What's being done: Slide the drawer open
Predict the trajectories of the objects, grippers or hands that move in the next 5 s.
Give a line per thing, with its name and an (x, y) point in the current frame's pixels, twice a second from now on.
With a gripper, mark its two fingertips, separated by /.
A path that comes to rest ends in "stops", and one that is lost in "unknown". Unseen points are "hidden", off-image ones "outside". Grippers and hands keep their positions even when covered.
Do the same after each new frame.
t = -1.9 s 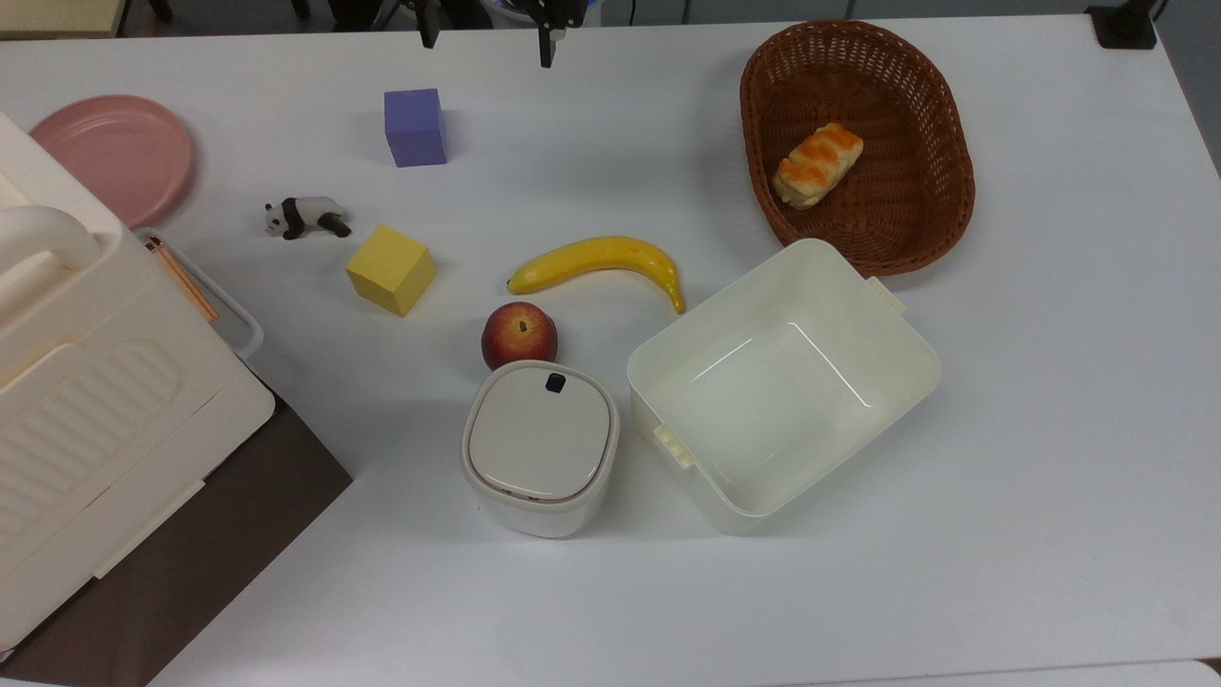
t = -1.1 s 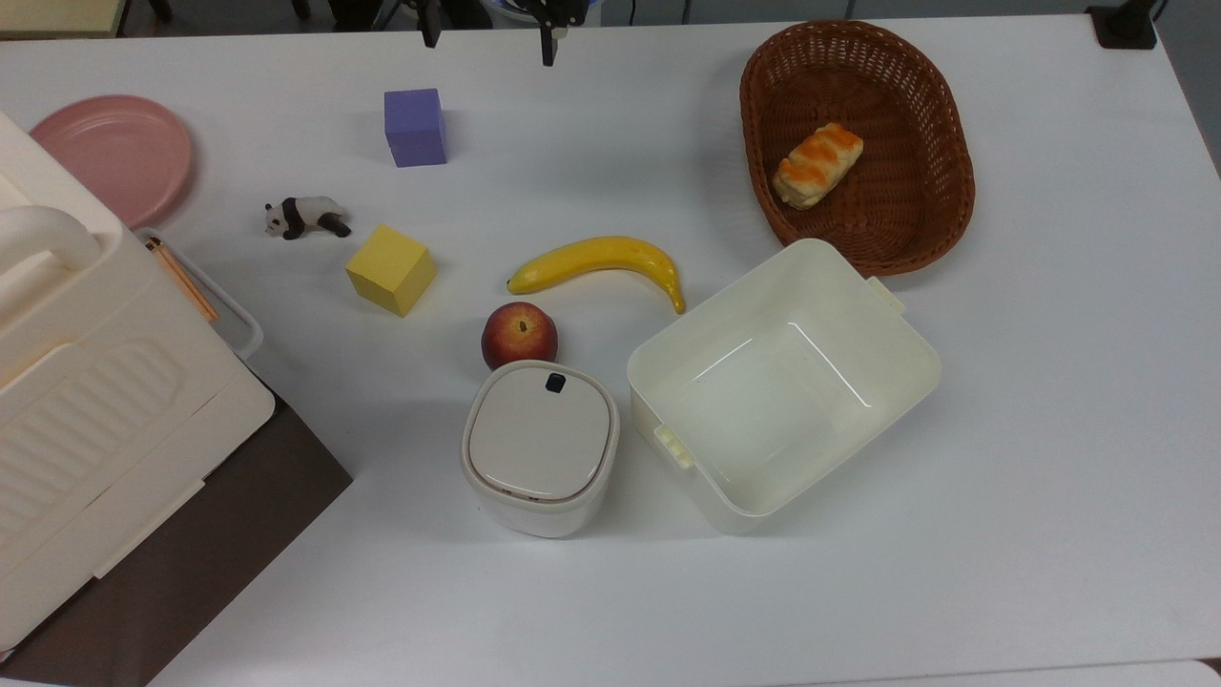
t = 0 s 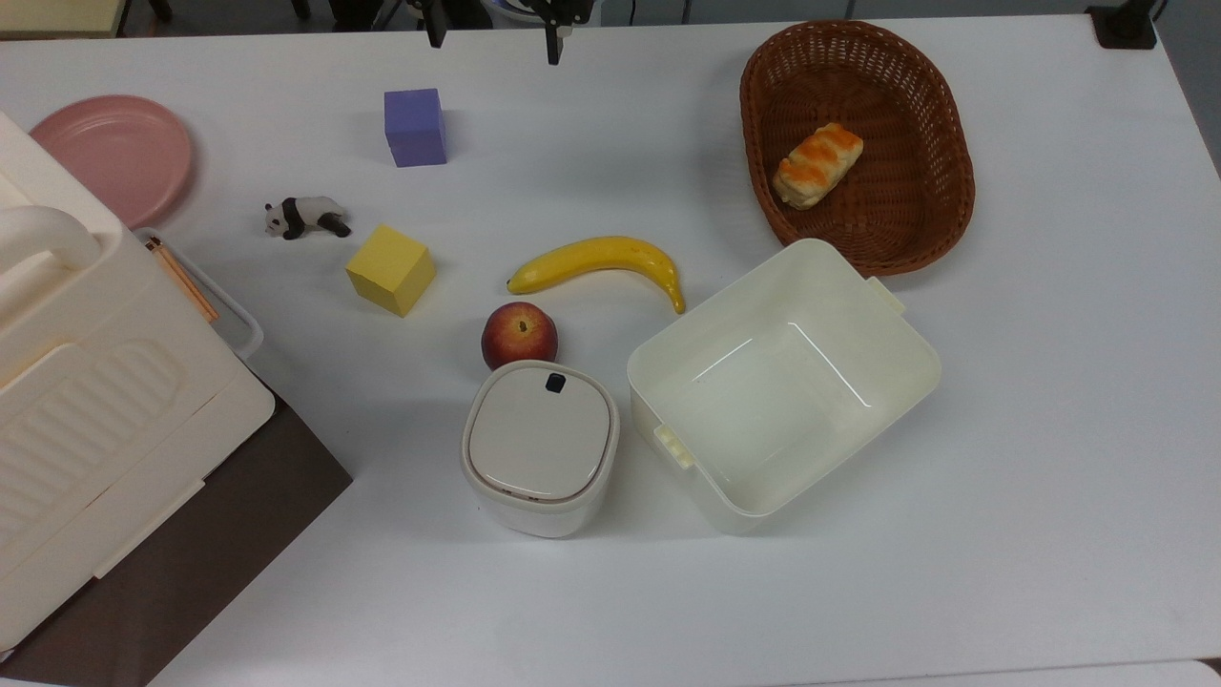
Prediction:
gripper: (442, 42)/(549, 58) (442, 42)/(549, 58) (442, 42)/(549, 58) (448, 44)/(554, 59) (415, 57)/(525, 47) (382, 80)/(481, 42) (349, 111)/(441, 68) (291, 134)/(376, 87) (277, 164)/(362, 121) (259, 218)/(344, 177) (229, 228)/(316, 190)

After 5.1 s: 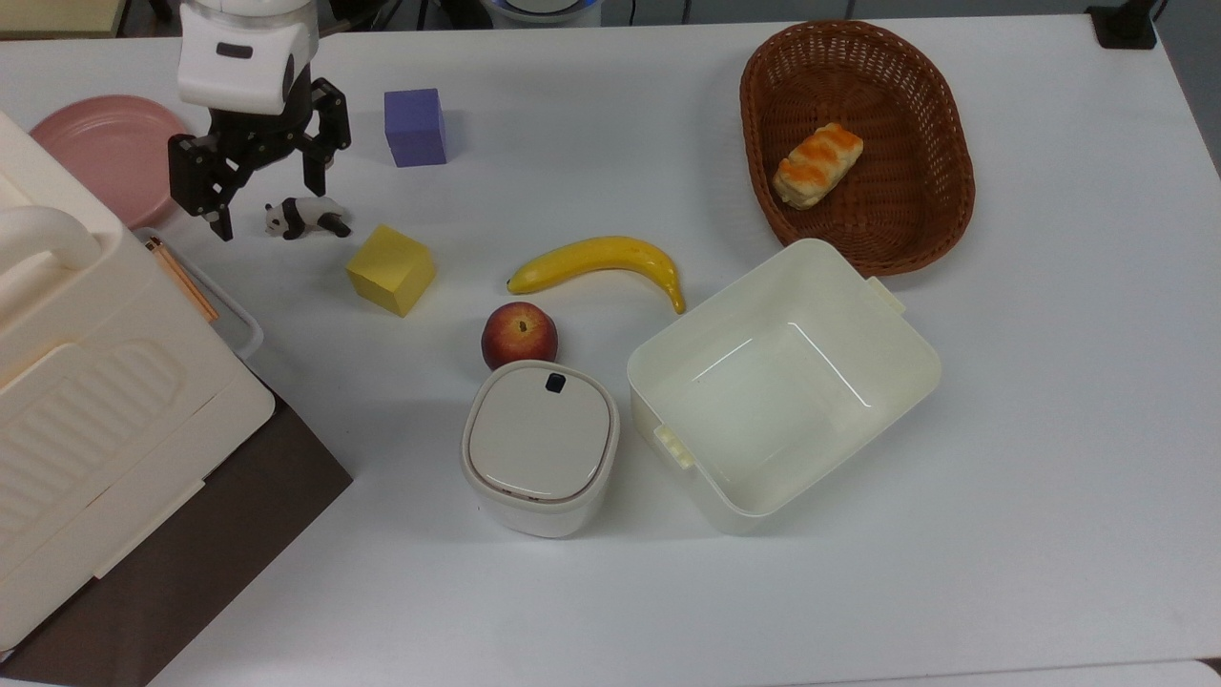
wooden drawer with white handle: (99, 382) (99, 382) (99, 382) (99, 382) (99, 382) (99, 382) (99, 382) (107, 375) (115, 368) stops
gripper: (226, 231)/(312, 193) (209, 242)/(296, 205) (206, 256)/(291, 218) (195, 261)/(281, 223) (188, 277)/(274, 239) (187, 281)/(272, 243) (193, 287)/(276, 248) (209, 288)/(253, 267) (214, 287)/(247, 271) stops

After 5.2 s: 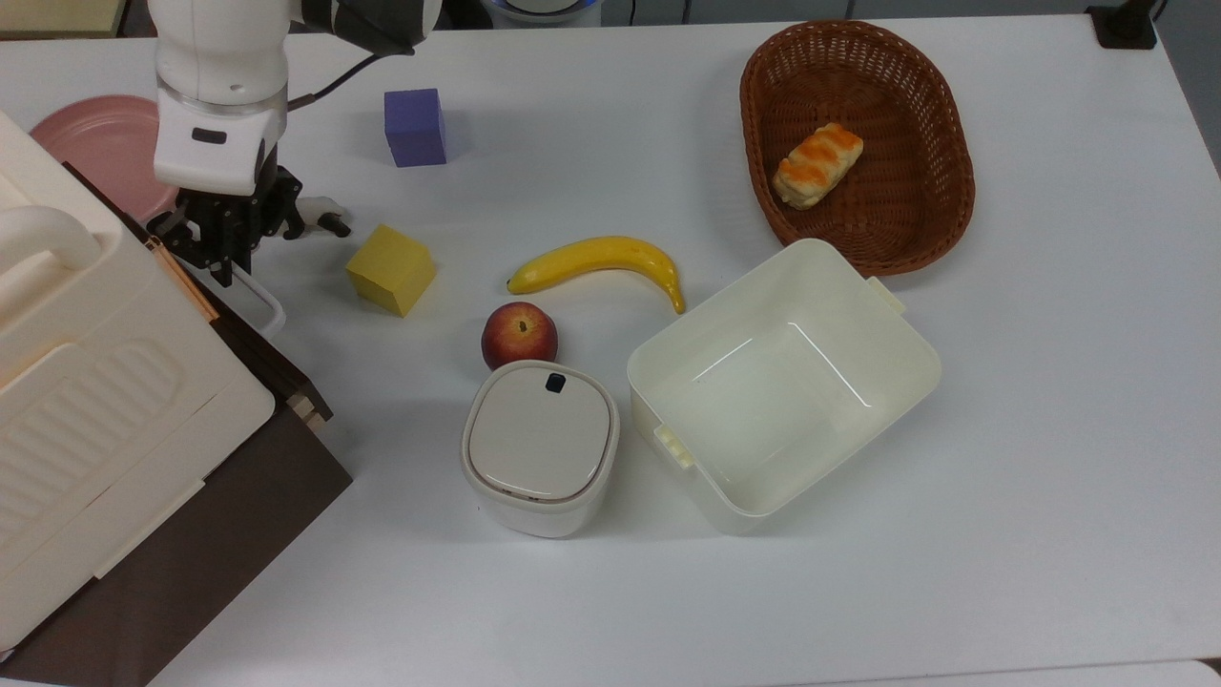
wooden drawer with white handle: (122, 363) (128, 359) (148, 343) (185, 316) (207, 300) (228, 290) stops
gripper: (222, 280)/(238, 272) (232, 277)/(243, 272) (245, 268)/(256, 263) (296, 234)/(305, 228) (312, 226)/(322, 220) (337, 213)/(346, 207) (347, 211)/(356, 205) (355, 216)/(376, 201) (342, 216)/(409, 170) (318, 189)/(394, 145) (344, 136)/(427, 91)

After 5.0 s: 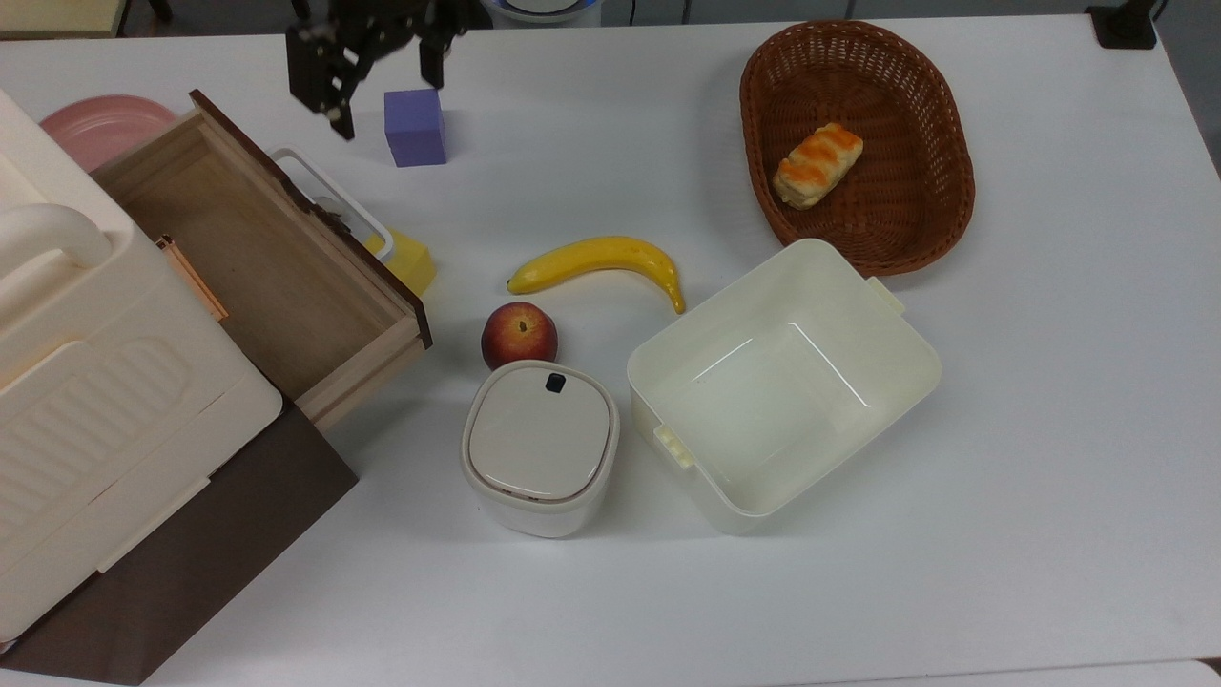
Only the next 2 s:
gripper: (345, 131)/(429, 86) (371, 88)/(476, 67) (414, 73)/(519, 83) (410, 64)/(513, 81) (412, 51)/(515, 67)

